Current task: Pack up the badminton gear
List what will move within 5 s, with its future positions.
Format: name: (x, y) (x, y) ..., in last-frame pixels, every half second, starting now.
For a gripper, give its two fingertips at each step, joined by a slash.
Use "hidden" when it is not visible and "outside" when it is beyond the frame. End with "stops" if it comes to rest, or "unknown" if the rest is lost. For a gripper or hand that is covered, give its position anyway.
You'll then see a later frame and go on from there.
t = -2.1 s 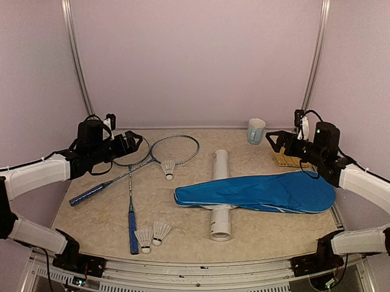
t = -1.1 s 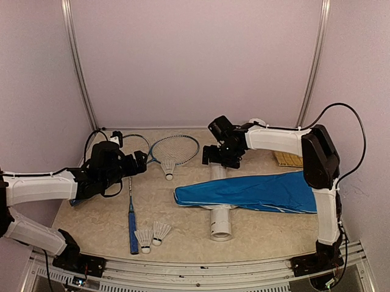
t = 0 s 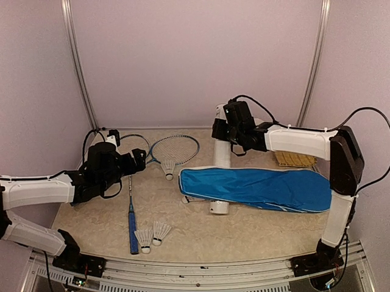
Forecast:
white shuttlecock tube: (222, 160) (232, 135) (237, 150) (236, 187) (238, 199) (241, 201) (244, 202) (246, 203) stops
clear plastic tube lid: (222, 106) (231, 76) (212, 110) (189, 173) (182, 186) (179, 177) (176, 159) (191, 145) (200, 161) (201, 167) (201, 169)
blue racket bag: (261, 189) (268, 213) stops
robot's left gripper: (124, 158)/(145, 152) (120, 150)/(142, 145) (129, 126)/(141, 136) (163, 162)/(165, 177) (176, 179)/(178, 186) (182, 182)/(182, 183) (161, 154)/(161, 154) (185, 146)/(185, 146) (195, 160)/(196, 160) (177, 159)/(187, 159) (161, 152)/(171, 153)
robot's right gripper: (215, 127)/(230, 130) (221, 100)/(237, 100) (222, 120)/(235, 102) (206, 201)/(211, 176) (206, 206)/(210, 182) (208, 205)/(213, 181) (218, 205)/(224, 184) (218, 206)/(225, 184) (218, 207)/(224, 186) (218, 209)/(224, 187) (217, 212)/(222, 190)

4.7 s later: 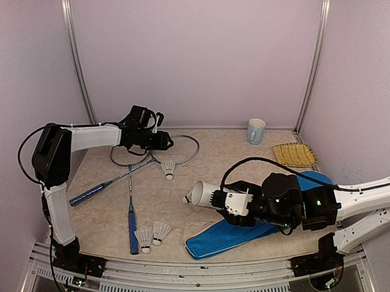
white shuttlecock tube: (246, 204) (244, 206) (243, 206) (243, 202) (242, 198) (240, 194) (241, 193) (244, 195) (246, 196) (247, 195) (250, 198)
white shuttlecock: (168, 169) (168, 172) (167, 171) (166, 150) (184, 136) (204, 154) (202, 163) (200, 170) hidden hidden hidden
robot's left gripper: (162, 145)/(173, 145) (164, 157)/(172, 157) (166, 168)/(166, 168) (163, 136)/(163, 136) (174, 124)/(174, 125) (201, 148)/(202, 150) (181, 132)/(188, 144) (191, 155)/(199, 167) (205, 166)/(215, 180) (157, 133)/(167, 144) (166, 165)/(180, 171)
robot's right gripper: (218, 209)/(224, 188) (217, 212)/(222, 190) (215, 212)/(220, 190) (210, 201)/(220, 181) (213, 183)/(227, 167) (209, 181)/(223, 163) (214, 184)/(226, 164) (213, 194)/(221, 171) (215, 200)/(222, 178) (217, 191)/(227, 171) (221, 195)/(231, 175)

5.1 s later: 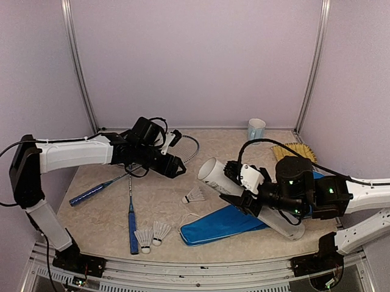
white shuttlecock tube: (250, 199) (252, 201) (252, 202) (253, 202) (253, 202) (255, 202) (256, 202) (255, 201) (247, 206) (240, 200) (233, 195)
white shuttlecock: (193, 196) (190, 197) (183, 197) (180, 198) (180, 198) (178, 199) (169, 200) (158, 199) (156, 151) (180, 139) (200, 147)
robot's left gripper: (171, 165)/(185, 172) (193, 180)/(204, 187) (186, 183)/(192, 187) (176, 180)/(176, 181) (185, 177)/(197, 187) (189, 187)/(198, 198) (179, 197)/(184, 204) (171, 197)/(171, 197) (162, 137)/(163, 137) (178, 106)/(178, 106) (203, 131)/(204, 132)
robot's right gripper: (221, 195)/(231, 175) (222, 199)/(231, 179) (223, 198)/(233, 178) (225, 198)/(234, 178) (225, 199)/(234, 179) (227, 199)/(237, 179) (230, 198)/(239, 178) (229, 196)/(239, 176) (219, 200)/(229, 181) (212, 191)/(225, 173) (205, 181)/(219, 164)

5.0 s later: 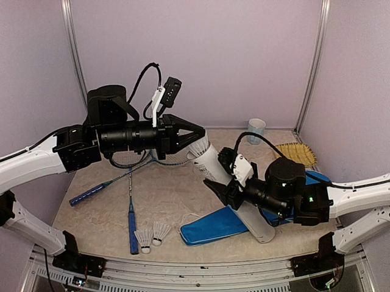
white shuttlecock tube: (233, 195) (239, 191) (243, 192) (244, 194) (246, 197) (247, 202) (248, 205) (249, 205) (246, 205) (239, 204) (237, 198)
white shuttlecock: (200, 147) (204, 156) (201, 167) hidden hidden hidden hidden hidden hidden hidden hidden
white shuttlecock: (160, 233) (160, 233) (160, 233) (160, 233) (160, 233) (160, 233) (159, 227) (157, 211) (163, 156) (189, 156) (200, 163)
white shuttlecock: (144, 240) (144, 240) (144, 240) (144, 240) (144, 240) (144, 240) (146, 242) (151, 245) (163, 249) (165, 250) (167, 251)
robot's left gripper: (203, 131)/(204, 133) (172, 120)/(183, 131) (188, 155)/(198, 168) (199, 165)/(212, 182) (158, 146)/(170, 159) (149, 206)/(164, 217) (157, 221)/(165, 228) (164, 216)/(164, 216) (158, 133)/(158, 133) (187, 145)/(187, 145) (191, 151)/(197, 163)
robot's right gripper: (205, 181)/(219, 163) (211, 183)/(222, 163) (212, 192)/(221, 170) (213, 199)/(220, 177) (217, 195)/(226, 175) (219, 200)/(227, 180) (221, 200)/(229, 181) (221, 201)/(230, 182) (218, 204)/(227, 185) (210, 199)/(219, 180) (210, 192)/(219, 172)

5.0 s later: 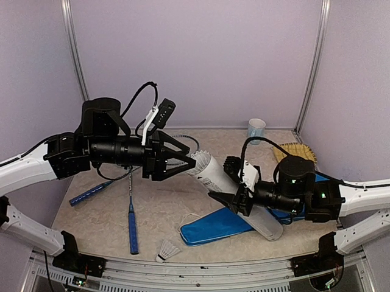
white shuttlecock tube: (237, 198) (241, 199) (245, 201) (244, 202) (251, 200) (261, 197) (263, 198) (262, 199) (255, 201) (246, 202) (246, 192)
white shuttlecock: (200, 164) (199, 174) hidden hidden hidden hidden hidden hidden hidden hidden hidden
white shuttlecock: (167, 251) (167, 251) (167, 251) (167, 251) (167, 251) (167, 251) (164, 248) (163, 202) (176, 148) (196, 134) (212, 151)
robot's left gripper: (189, 150)/(195, 162) (186, 155)/(195, 167) (203, 178)/(210, 187) (192, 167)/(202, 187) (170, 203)/(177, 225) (173, 235)/(175, 258) (170, 247)/(170, 256) (173, 219)/(173, 220) (170, 122)/(171, 123) (197, 130)/(197, 130) (205, 145)/(209, 153)
robot's right gripper: (210, 192)/(219, 172) (212, 197)/(220, 175) (212, 204)/(218, 183) (211, 203)/(217, 182) (225, 189)/(235, 172) (236, 180)/(247, 168) (238, 179)/(249, 167) (237, 181)/(247, 169) (228, 190)/(236, 176) (219, 194)/(225, 178) (222, 184)/(228, 167)

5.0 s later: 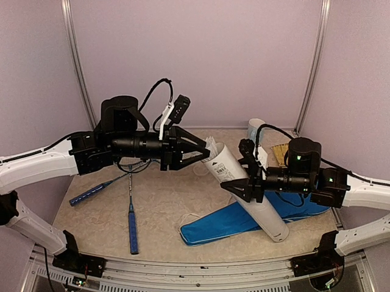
white shuttlecock tube: (246, 192) (248, 194) (245, 197) (235, 190) (226, 187) (227, 186) (237, 177) (246, 169) (249, 171) (248, 171) (245, 174)
clear plastic tube lid: (201, 169) (201, 169) hidden hidden hidden hidden (201, 169) (201, 169) (201, 169) (198, 169) (190, 171)
white shuttlecock: (213, 151) (215, 160) hidden hidden hidden hidden hidden hidden hidden hidden hidden
robot's left gripper: (205, 145)/(209, 153) (181, 120)/(189, 133) (205, 162)/(214, 177) (217, 177)/(217, 178) (191, 163)/(192, 164) (191, 164)/(192, 164) (160, 122)/(164, 131) (168, 146)/(179, 149) (191, 159)/(199, 161) (194, 168)/(199, 169) (187, 172)/(188, 172)
robot's right gripper: (222, 184)/(228, 167) (225, 190)/(230, 170) (218, 201)/(221, 180) (218, 200)/(222, 180) (218, 213)/(225, 182) (221, 203)/(229, 182) (233, 194)/(242, 175) (242, 186)/(252, 168) (244, 188)/(254, 171) (245, 187)/(255, 172) (242, 190)/(251, 174)

